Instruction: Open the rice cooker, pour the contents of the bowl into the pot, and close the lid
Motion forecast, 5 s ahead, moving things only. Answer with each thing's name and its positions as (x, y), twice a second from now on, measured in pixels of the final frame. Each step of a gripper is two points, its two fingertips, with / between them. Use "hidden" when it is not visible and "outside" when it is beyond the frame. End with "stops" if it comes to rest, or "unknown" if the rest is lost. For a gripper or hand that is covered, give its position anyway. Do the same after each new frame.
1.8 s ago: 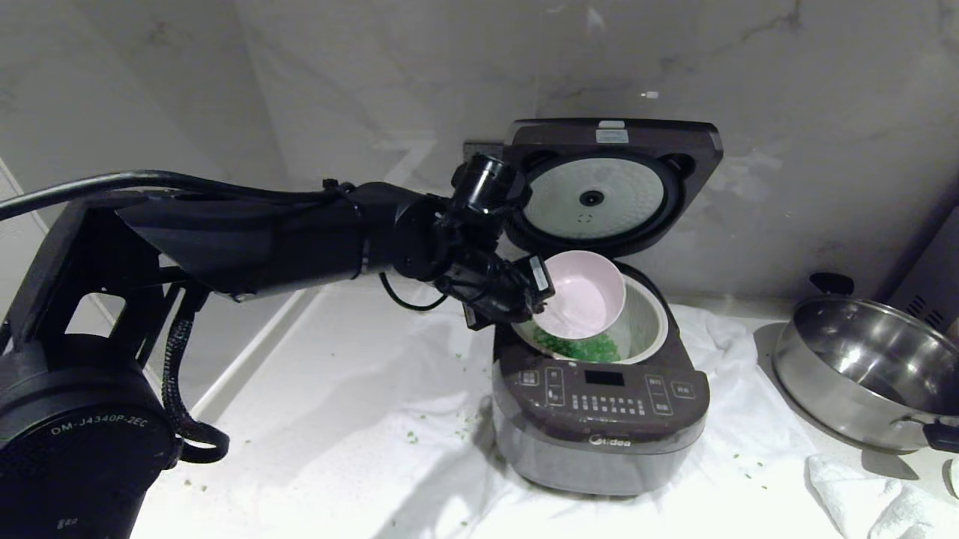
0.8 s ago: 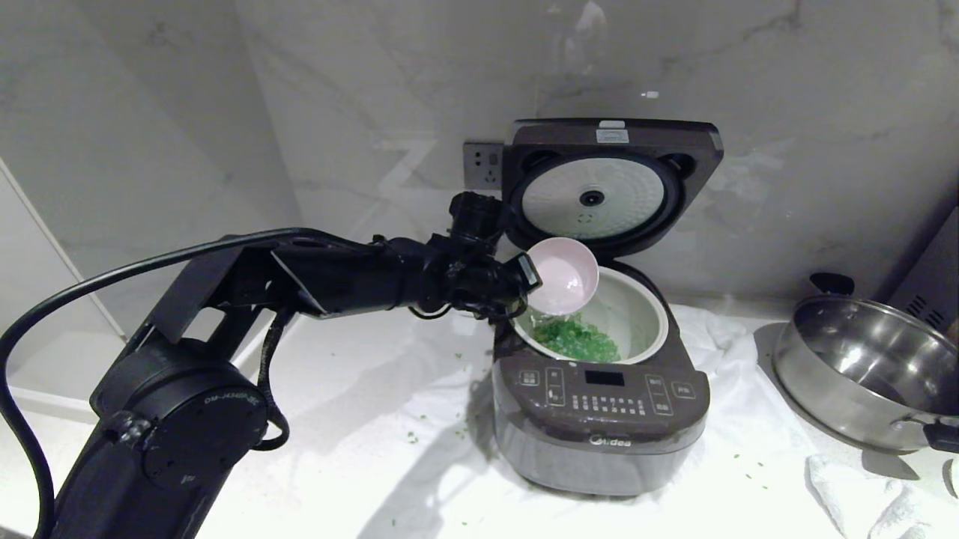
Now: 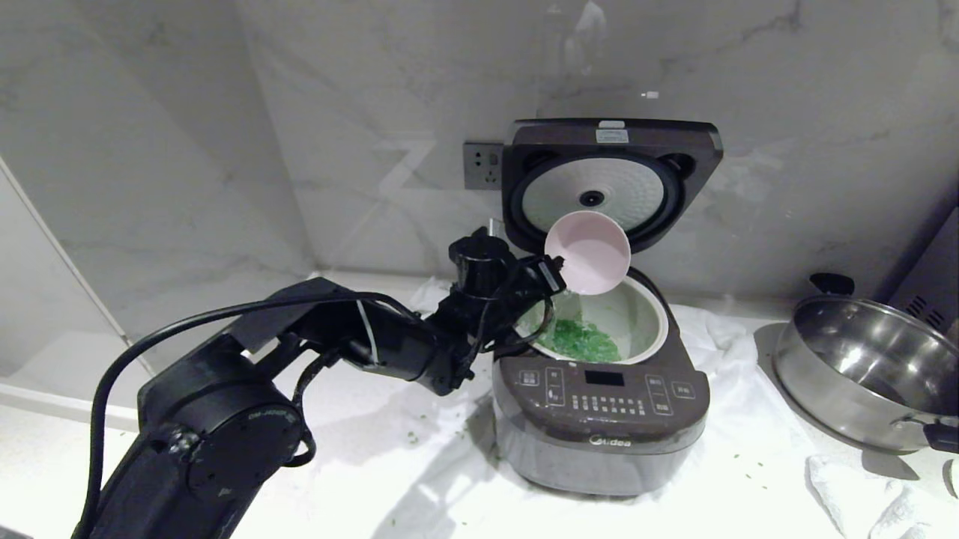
pink bowl: (587, 253) (591, 249) (594, 246) (587, 236) (520, 253) (401, 303) (283, 416) (291, 436) (289, 453) (285, 460) (285, 460)
robot's left gripper: (559, 264)/(560, 263) (573, 248)/(574, 248) (572, 258)/(573, 257) (559, 243)/(561, 243) (486, 250)/(487, 250) (371, 304)/(372, 304) (246, 417)/(248, 417) (261, 446)/(263, 446) (251, 446)/(272, 443) (240, 414)/(295, 403) (267, 345)/(336, 329)

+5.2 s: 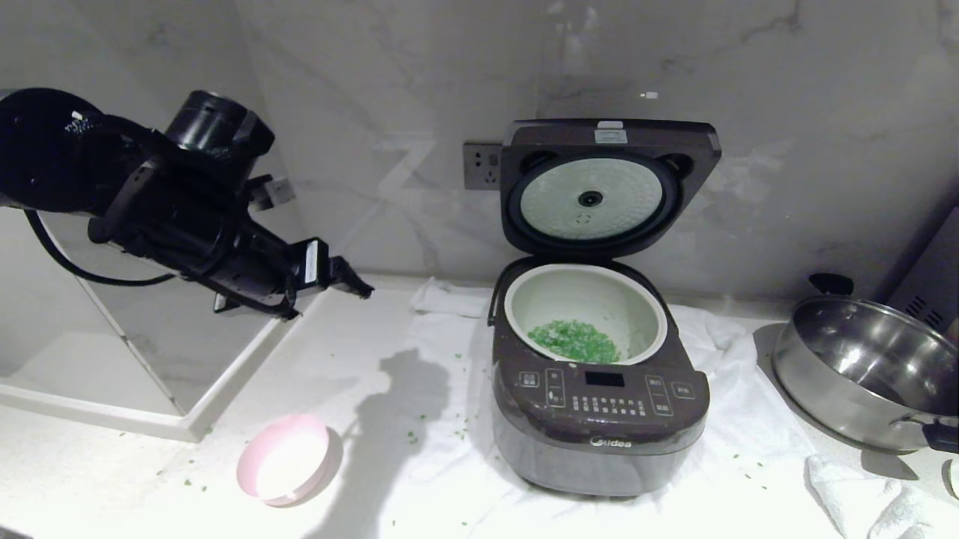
robot's left gripper: (295, 315)/(367, 295) (398, 230)/(436, 216) (462, 98)/(465, 96) (464, 47)/(467, 45) (463, 66)/(465, 64) (412, 121)/(414, 120) (360, 148)/(362, 147) (352, 134)/(354, 133) stops
robot's right gripper: outside outside outside outside (952, 5)/(953, 6) (733, 69)/(735, 69) (697, 93)/(698, 94) (687, 137)/(688, 137) (720, 80)/(721, 80) (696, 96)/(697, 96) (663, 132)/(664, 132)

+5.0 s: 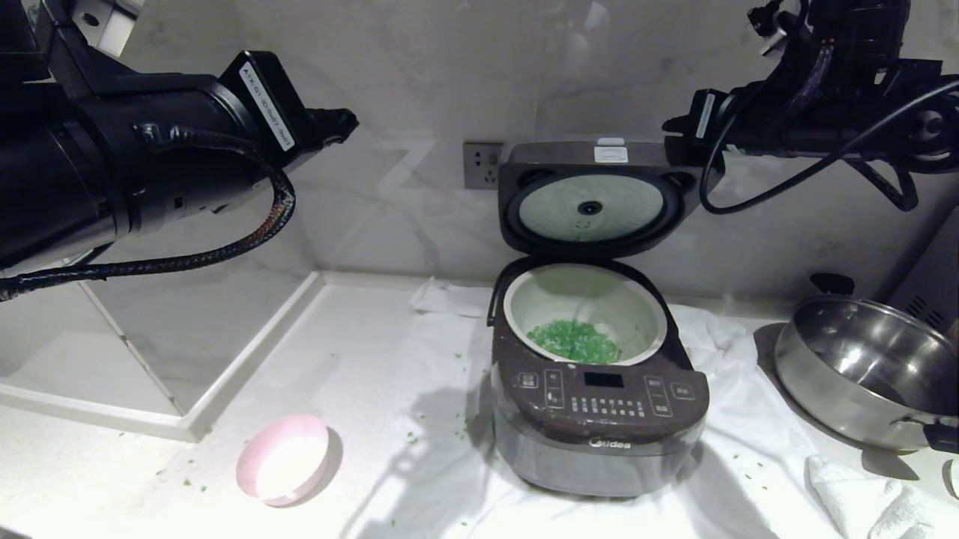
brown rice cooker lid: (604, 196) (607, 241) (604, 276) (603, 283) (600, 299) stops
robot's left gripper: (350, 130)/(352, 128) (370, 151)/(372, 150) (501, 188)/(504, 188) (583, 281)/(586, 281) (573, 306)/(576, 306) (546, 329)/(548, 329) (540, 341)/(542, 342) (539, 348)/(541, 349) (539, 292)/(542, 292) (518, 297)/(520, 297) (374, 303)/(377, 303)
robot's right gripper: (663, 132)/(664, 132) (668, 213)/(669, 214) (690, 277)/(691, 277) (708, 293)/(709, 294) (707, 288)/(708, 288) (691, 302)/(691, 302) (676, 319)/(677, 320) (666, 332)/(667, 333) (677, 302)/(678, 302) (690, 310)/(691, 310) (721, 307)/(722, 308)

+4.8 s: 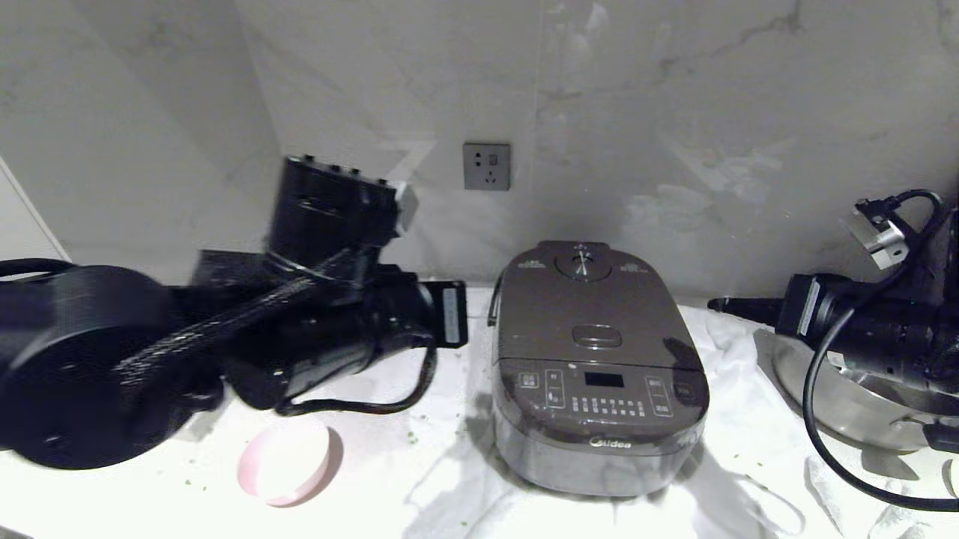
robot's left gripper: (452, 304)/(455, 304) (210, 312)/(213, 312) outside outside outside outside stops
robot's right gripper: (714, 308)/(715, 309) (724, 315)/(725, 315) (728, 317)/(729, 318) (719, 323)/(720, 323) (699, 332)/(700, 333) (686, 362)/(687, 362) (669, 375)/(670, 375) (653, 371)/(654, 372) (666, 381)/(667, 381) (673, 386)/(674, 387) (679, 387)/(680, 387)

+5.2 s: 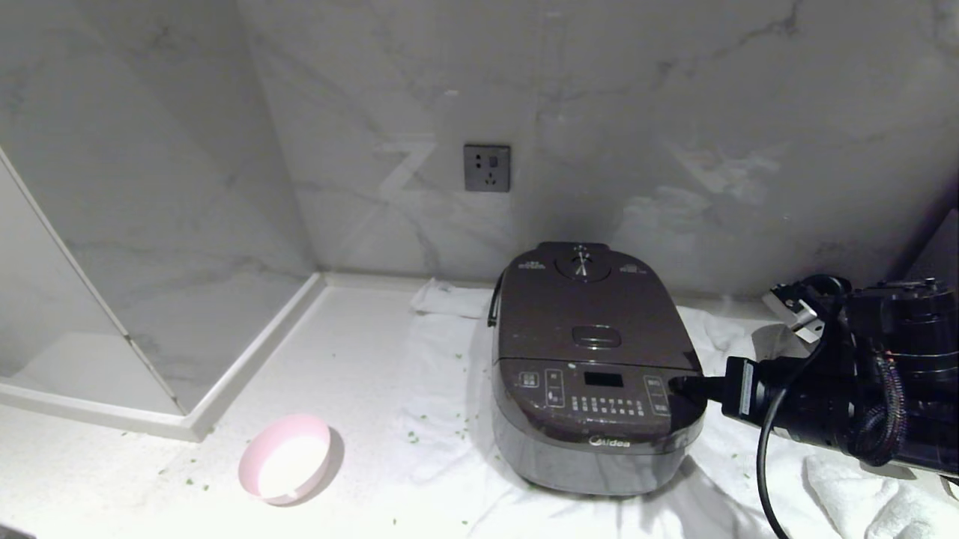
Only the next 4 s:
robot's right gripper: (679, 390)/(680, 390) (676, 388)/(677, 388) (765, 327)/(766, 327) outside outside outside outside outside outside

